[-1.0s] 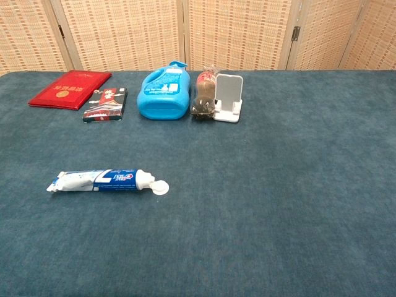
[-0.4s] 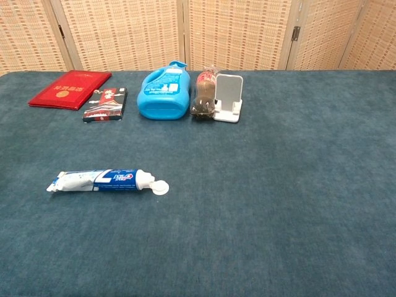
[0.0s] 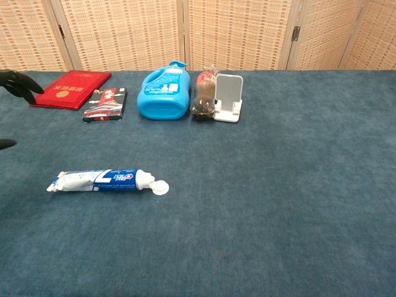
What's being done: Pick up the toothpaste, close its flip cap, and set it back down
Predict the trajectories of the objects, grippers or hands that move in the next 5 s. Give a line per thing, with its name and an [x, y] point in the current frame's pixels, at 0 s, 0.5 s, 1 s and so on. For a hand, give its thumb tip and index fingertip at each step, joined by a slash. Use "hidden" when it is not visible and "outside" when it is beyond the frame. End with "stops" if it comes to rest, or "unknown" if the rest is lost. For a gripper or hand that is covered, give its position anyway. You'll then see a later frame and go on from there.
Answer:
blue and white toothpaste tube: [106, 181] [106, 181] [106, 181] [106, 181] [108, 179] [111, 147] [154, 97] [177, 78] [180, 70] [179, 81] [170, 93]
left robot hand: [16, 142]/[43, 92] [71, 174]/[103, 124] [83, 195]/[107, 161] [93, 189]/[109, 169] [95, 187]/[105, 170] [97, 157]/[103, 139] [132, 111]/[141, 86] [152, 95]/[163, 66] [155, 88]/[168, 57] [153, 96]/[166, 67] [148, 106]/[160, 80]
right robot hand: outside outside outside outside outside outside [389, 85]/[395, 6] [315, 82]/[339, 0] [277, 84]/[291, 0] [256, 77]/[261, 0] [242, 71]/[241, 0]

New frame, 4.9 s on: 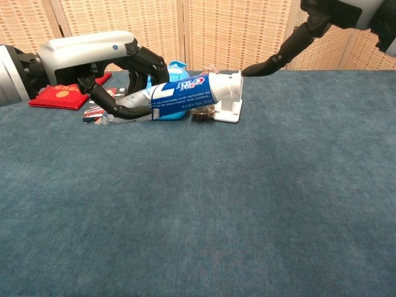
blue and white toothpaste tube: [174, 98] [152, 72] [160, 67] [170, 55] [178, 53] [173, 51] [170, 51] [166, 59] [165, 59] [152, 106] [141, 147]
left robot hand: [152, 110]/[165, 85] [132, 89]/[139, 62] [139, 87]/[146, 58] [148, 77]/[155, 46] [157, 75]/[163, 45] [154, 73]/[160, 43] [153, 73]/[159, 43] [150, 77]/[155, 47] [149, 79]/[155, 49] [136, 117]/[144, 95] [131, 152]/[142, 136]
right robot hand: [242, 73]/[241, 0] [243, 64]/[238, 0] [231, 2]/[226, 0] [184, 1]/[197, 11] [186, 2]/[199, 0] [189, 2]/[199, 0] [181, 1]/[189, 0] [166, 1]/[180, 10] [170, 1]/[183, 11] [275, 0]/[285, 0] [340, 0]/[353, 0]

